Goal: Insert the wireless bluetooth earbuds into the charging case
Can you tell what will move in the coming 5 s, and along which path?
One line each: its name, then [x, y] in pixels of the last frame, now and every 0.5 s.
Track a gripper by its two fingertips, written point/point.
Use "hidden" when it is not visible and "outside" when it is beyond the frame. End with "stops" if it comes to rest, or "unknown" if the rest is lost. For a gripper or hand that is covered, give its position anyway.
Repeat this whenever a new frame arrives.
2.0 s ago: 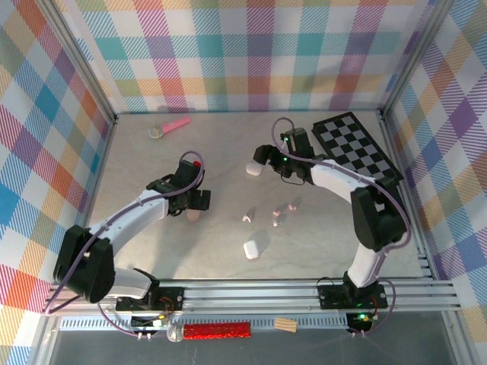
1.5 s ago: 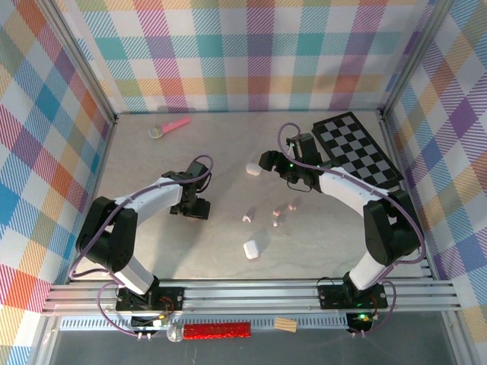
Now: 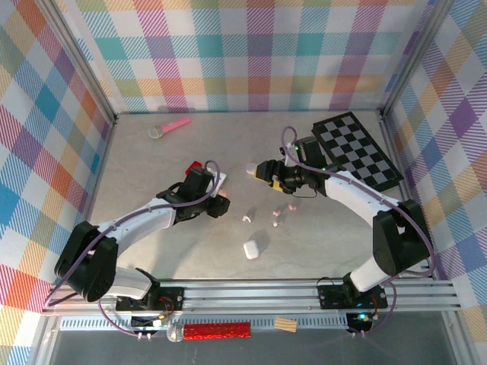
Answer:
pink charging case: [222, 196] [238, 195] [238, 195] [239, 195] [243, 189] [250, 167] [251, 164] [252, 164] [252, 165] [253, 164] [255, 174]
robot's left gripper: [218, 200]/[226, 204] [234, 200]/[241, 206] [234, 200]/[241, 206] [235, 200]/[242, 206] [230, 189]/[247, 206] [232, 169]/[251, 190] [247, 157]/[259, 176] [250, 160]/[259, 176] [252, 161]/[260, 175] [254, 163]/[259, 173] [257, 172]/[261, 181]
robot's right gripper: [255, 176]/[269, 184] [243, 188]/[256, 195] [240, 195]/[247, 199] [241, 195]/[246, 197] [246, 185]/[249, 187] [255, 165]/[256, 168] [257, 161]/[256, 165] [258, 161]/[257, 165] [258, 162]/[257, 165] [258, 162]/[257, 166] [265, 160]/[267, 172]

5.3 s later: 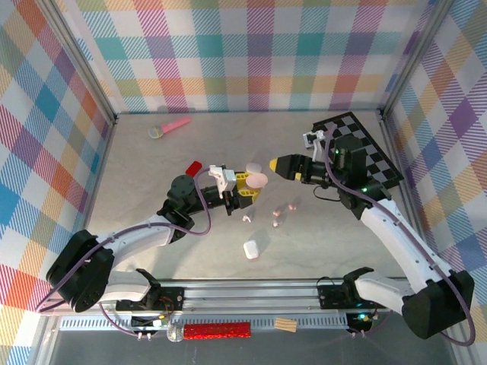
pink charging case: [256, 181] [257, 184] [257, 184] [257, 184] [256, 180] [247, 173] [245, 173] [245, 173] [245, 173] stops
pink earbud: [276, 213] [276, 213] [276, 213] [276, 213] [276, 213] [276, 213] [276, 213] [276, 213] [275, 212] [279, 211] [285, 210]
robot's left gripper: [257, 181]/[260, 190] [257, 185]/[260, 194] [257, 185]/[260, 194] [258, 186]/[261, 196] [258, 185]/[261, 194] [248, 177]/[251, 186] stops
robot's right gripper: [271, 165]/[282, 167] [259, 192]/[276, 175] [261, 188]/[279, 171] [259, 171]/[280, 156] [268, 164]/[289, 153] [289, 187]/[302, 196] [277, 208]/[283, 215] [273, 210]/[279, 216] [273, 210]/[277, 214] [272, 209]/[275, 211] [282, 196]/[285, 197]

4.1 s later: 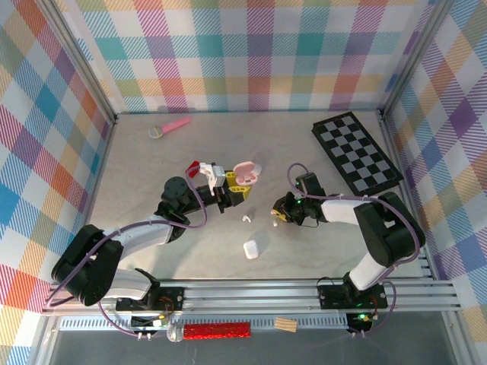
pink charging case: [245, 173] [246, 175] [247, 177] [247, 179] [249, 178] [254, 177] [258, 179] [258, 179] [259, 179] [242, 170] [225, 161]
pink earbud: [275, 212] [281, 211] [287, 209] [291, 208] [288, 204] [272, 185] hidden hidden hidden hidden hidden
robot's left gripper: [246, 178]/[250, 186] [246, 179]/[249, 187] [247, 181]/[251, 190] [248, 183]/[252, 191] [249, 183]/[253, 191] [255, 181]/[259, 189] [258, 182]/[262, 190] [259, 182]/[262, 190] [259, 182]/[263, 191] [253, 178]/[257, 186] [224, 166]/[229, 173]
robot's right gripper: [273, 210]/[277, 213] [274, 208]/[276, 211] [285, 197]/[289, 198] [297, 208]/[300, 209] [291, 203]/[294, 203] [270, 180]/[273, 180] [258, 180]/[261, 180] [257, 181]/[261, 181] [254, 182]/[263, 181] [275, 188]/[291, 188] [290, 201]/[304, 197]

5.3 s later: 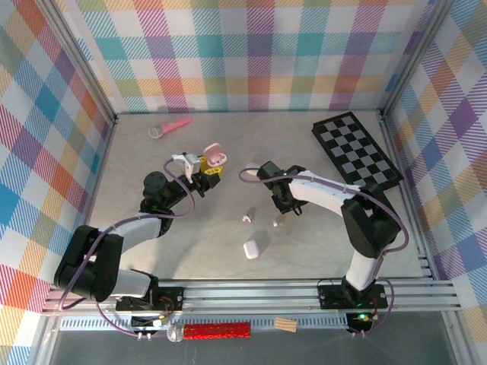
pink charging case: [215, 155] [215, 157] [215, 158] [220, 164] [231, 174] [238, 180] [239, 182] [239, 182] [239, 182] [238, 179] [237, 176]
pink earbud: [221, 158] [221, 160] [221, 162] [226, 168] [236, 178] [243, 186] [244, 188] [244, 188] [244, 187] hidden hidden
robot's left gripper: [216, 159]/[222, 166] [215, 161]/[221, 168] [215, 162]/[221, 169] [220, 168]/[225, 175] [234, 178]/[238, 187] [239, 184]/[241, 193] [239, 186]/[242, 195] [239, 186]/[241, 195] [239, 186]/[241, 195] [240, 183]/[242, 192] [238, 179]/[241, 187]
robot's right gripper: [288, 206]/[299, 200] [288, 208]/[295, 204] [290, 208]/[294, 206] [280, 203]/[284, 201] [256, 185]/[260, 184] [245, 183]/[248, 182] [244, 184]/[247, 183] [243, 184]/[248, 183] [240, 175]/[254, 170] [233, 171]/[243, 167] [238, 179]/[247, 175]

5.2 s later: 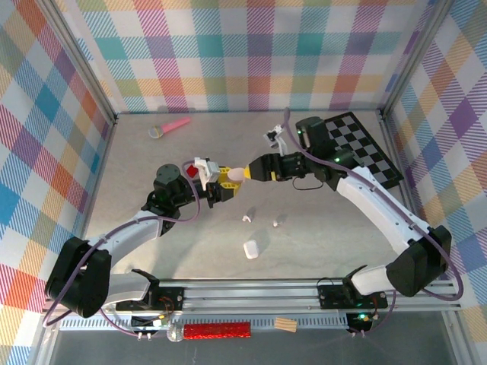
pink charging case: [237, 175] [236, 170] [245, 168] [269, 170] [285, 177] [282, 176] stops
robot's left gripper: [237, 175]/[240, 184] [237, 168]/[241, 176] [238, 167]/[241, 176] [237, 170]/[247, 195] [240, 188]/[254, 210] [219, 198]/[242, 203] [206, 192]/[231, 190] [188, 186]/[212, 178] [188, 186]/[211, 179] [188, 186]/[211, 179] [192, 190]/[215, 185]
robot's right gripper: [245, 174]/[255, 174] [238, 166]/[244, 174] [240, 167]/[242, 171] [273, 171]/[275, 175] [289, 178]/[293, 182] [282, 172]/[288, 178] [282, 182]/[299, 189] [248, 241]/[269, 237] [245, 252]/[263, 245] [249, 254]/[262, 249] [255, 244]/[265, 238]

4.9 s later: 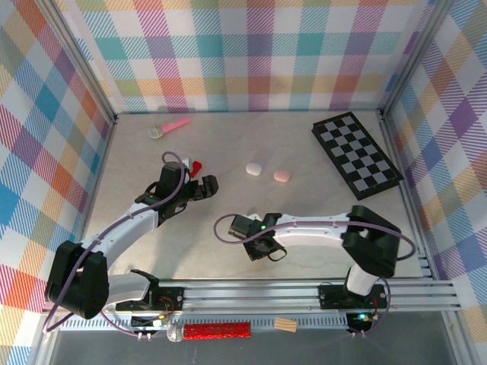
white charging case: hidden [258, 212] [254, 210] [252, 208] [255, 203] [260, 192] stops
robot's left gripper: [190, 188]/[213, 183] [213, 193]/[229, 191] [239, 209]/[249, 208] [249, 211]/[252, 211] [253, 204]/[255, 205] [256, 194]/[256, 197] [258, 190]/[258, 193] [258, 194]/[259, 203] [258, 196]/[259, 204] [259, 195]/[260, 200] [260, 193]/[261, 197]
robot's right gripper: [254, 250]/[265, 245] [260, 219]/[267, 211] [255, 218]/[260, 209] [254, 215]/[258, 206] [259, 214]/[271, 193] [269, 193]/[272, 186] [268, 186]/[268, 184] [268, 184]/[269, 182] [266, 189]/[266, 187] [265, 191]/[265, 189] [265, 184]/[273, 172]

